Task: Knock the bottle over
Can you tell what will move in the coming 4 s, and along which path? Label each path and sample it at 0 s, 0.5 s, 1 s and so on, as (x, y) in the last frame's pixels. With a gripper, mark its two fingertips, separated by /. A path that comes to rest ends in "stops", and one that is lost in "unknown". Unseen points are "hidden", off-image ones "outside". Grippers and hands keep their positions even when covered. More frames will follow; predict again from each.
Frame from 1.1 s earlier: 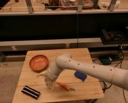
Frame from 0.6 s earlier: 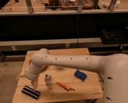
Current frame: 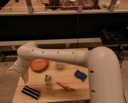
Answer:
robot's right gripper: (23, 83)/(6, 74) (36, 76)/(21, 67) (52, 73)/(40, 64) (63, 74)/(50, 65) (60, 80)/(46, 73) (45, 90)/(29, 83) (30, 90)/(11, 85) (33, 82)/(15, 76) (45, 76)/(31, 67)

